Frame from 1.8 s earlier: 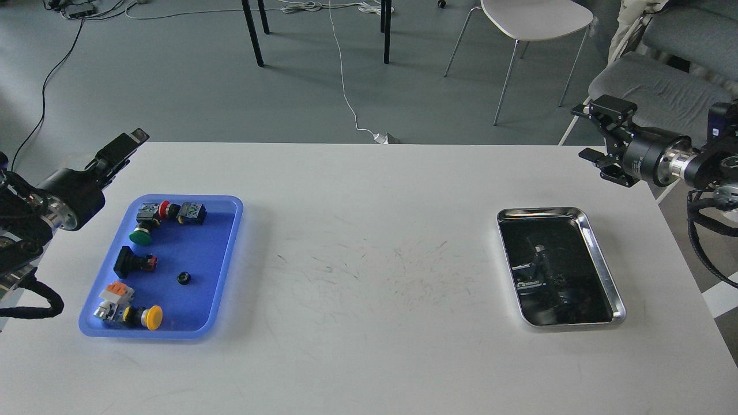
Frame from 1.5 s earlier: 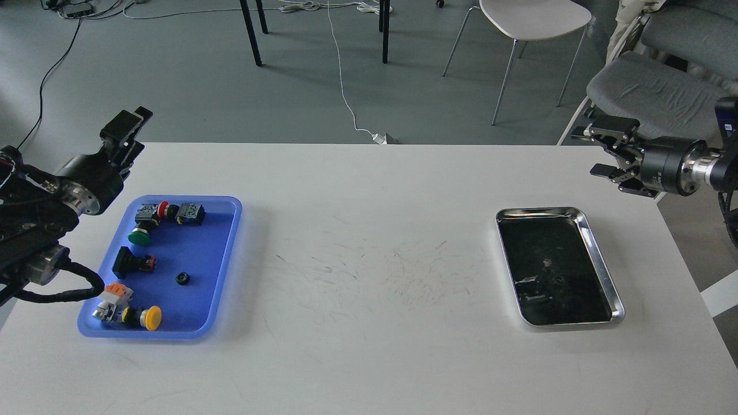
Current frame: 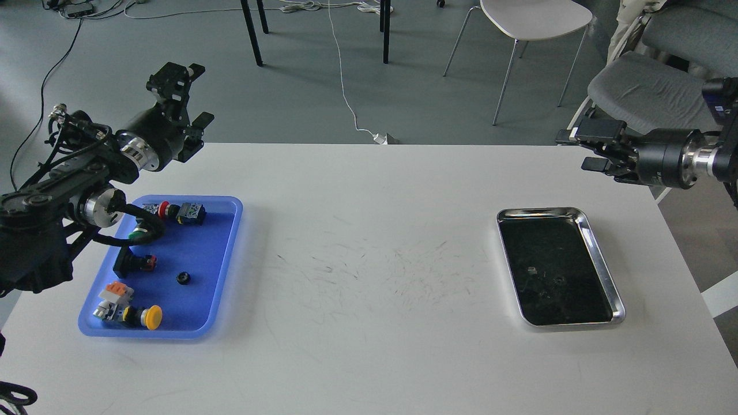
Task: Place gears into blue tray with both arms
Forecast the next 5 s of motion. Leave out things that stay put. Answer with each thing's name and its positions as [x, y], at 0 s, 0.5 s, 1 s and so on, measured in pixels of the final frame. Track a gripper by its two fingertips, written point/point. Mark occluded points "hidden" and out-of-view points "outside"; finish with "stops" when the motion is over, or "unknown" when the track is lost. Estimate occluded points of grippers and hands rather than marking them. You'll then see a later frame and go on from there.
robot's left gripper: [199, 74]/[210, 117] [232, 97]/[242, 141] [216, 84]/[230, 128] [214, 86]/[229, 130] [210, 88]/[225, 131] [208, 86]/[223, 129] [209, 86]/[224, 130] [213, 87]/[228, 130] [210, 87]/[226, 130] stops
robot's right gripper: [558, 140]/[581, 163] [530, 178]/[563, 186] [528, 166]/[560, 173] [547, 174]/[580, 169] [558, 146]/[590, 147] [552, 161]/[585, 157] [560, 217]/[590, 190] [583, 284]/[606, 256] [565, 290]/[584, 264] [558, 291]/[574, 270] [557, 292]/[568, 278]

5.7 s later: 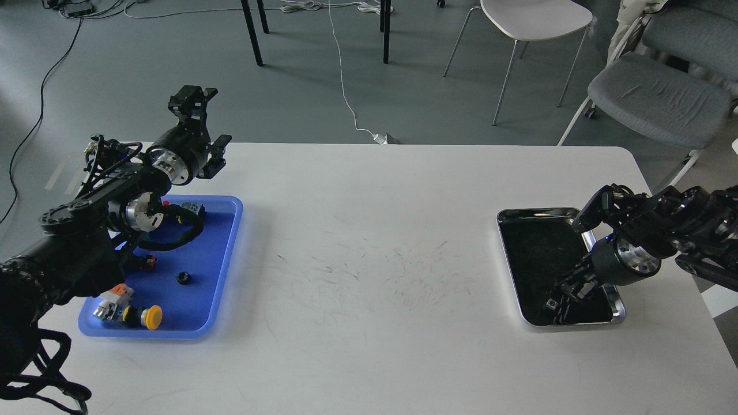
small black gear: [559, 280] [536, 226] [471, 151] [381, 138] [304, 182] [315, 213] [334, 243] [335, 257] [319, 271] [324, 280] [327, 264]
robot's left gripper: [209, 93]/[225, 135] [210, 93]/[225, 135] [191, 88]/[207, 131] [180, 83]/[197, 127] [161, 74]/[179, 119] [122, 64]/[143, 111] [88, 62]/[110, 110] [75, 61]/[98, 111] [64, 57]/[88, 107] [50, 50]/[75, 102] [47, 50]/[73, 102]
robot's right gripper: [564, 287]/[564, 286] [556, 244]/[556, 243] [474, 154]/[475, 154] [383, 139]/[383, 139] [307, 187]/[307, 186] [303, 241]/[303, 241] [339, 261]/[340, 261] [340, 265]/[340, 264] [319, 277]/[319, 276] [324, 290]/[327, 287] [325, 280]/[339, 264]

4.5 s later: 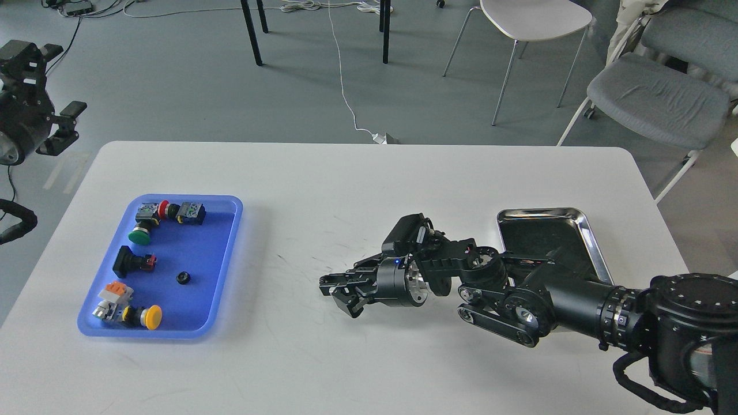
small black gear: [324, 280] [327, 264] [315, 257] stops
robot's left gripper: [50, 50]/[75, 102] [47, 50]/[73, 102] [48, 58]/[72, 110] [63, 58]/[87, 111] [141, 95]/[143, 139] [172, 126]/[160, 159] [184, 150]/[160, 177] [229, 182]/[196, 175] [275, 216]/[245, 190] [322, 239]/[296, 215] [341, 255]/[317, 233]
robot's right gripper: [324, 290]/[327, 286] [325, 279]/[339, 263] [326, 232]/[350, 218] [341, 134]/[365, 142] [422, 85]/[430, 116] [503, 87]/[497, 123] [550, 86]/[539, 123] [571, 85]/[561, 124] [585, 84]/[573, 124] [588, 86]/[577, 126] [591, 86]/[580, 126]

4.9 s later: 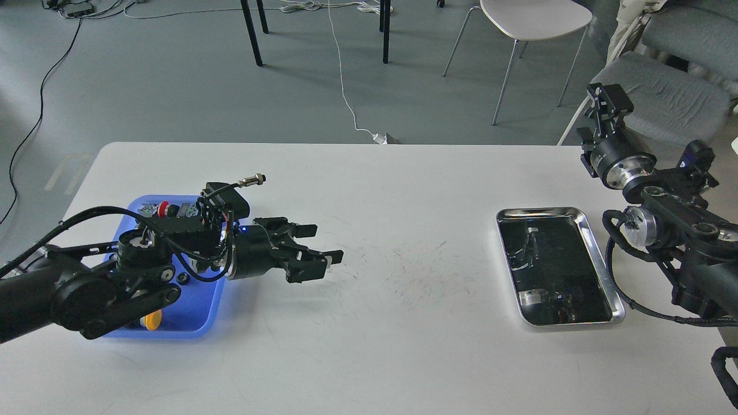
small black gear: [314, 257] [314, 257] [314, 257] [314, 257] [314, 257] [314, 257] [305, 255] [278, 250] [242, 218] [192, 223] [191, 237]
robot's left gripper: [341, 255]/[317, 232] [339, 251]/[315, 232] [335, 259]/[314, 242] [326, 261]/[310, 247] [321, 259]/[309, 248] [320, 259]/[311, 251] [315, 261]/[311, 257] [283, 253]/[281, 251] [245, 217]/[242, 215] [190, 226]/[187, 224] [191, 237]/[187, 235]
robot's right gripper: [591, 86]/[580, 126] [592, 87]/[581, 127] [592, 87]/[581, 127] [589, 90]/[579, 129] [588, 90]/[579, 130] [593, 92]/[583, 131] [594, 98]/[586, 137] [592, 100]/[584, 139] [591, 107]/[584, 145] stops

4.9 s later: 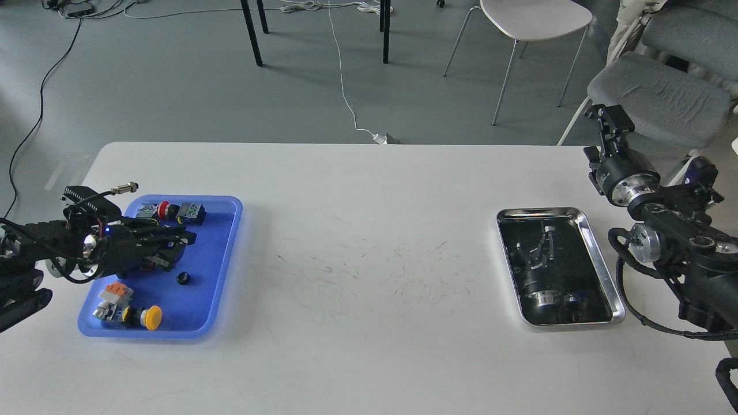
small black gear: [191, 236] [191, 240] [195, 244] [204, 248] [207, 248] [199, 247] stops
robot's left gripper: [190, 236]/[187, 234] [193, 242]/[184, 237] [195, 247]/[182, 239] [195, 248]/[181, 239] [190, 229]/[167, 219] [158, 173]/[126, 173] [111, 107]/[94, 134] [57, 53]/[71, 98] [103, 43]/[125, 89] [167, 56]/[196, 102] [190, 68]/[217, 113]
robot's right gripper: [595, 106]/[587, 145] [595, 106]/[588, 145] [594, 107]/[587, 146] [592, 109]/[585, 147] [593, 108]/[585, 146] [588, 110]/[582, 148] [590, 109]/[583, 147] [597, 99]/[586, 138] [579, 84]/[567, 125] [567, 60]/[546, 104] [561, 57]/[529, 100]

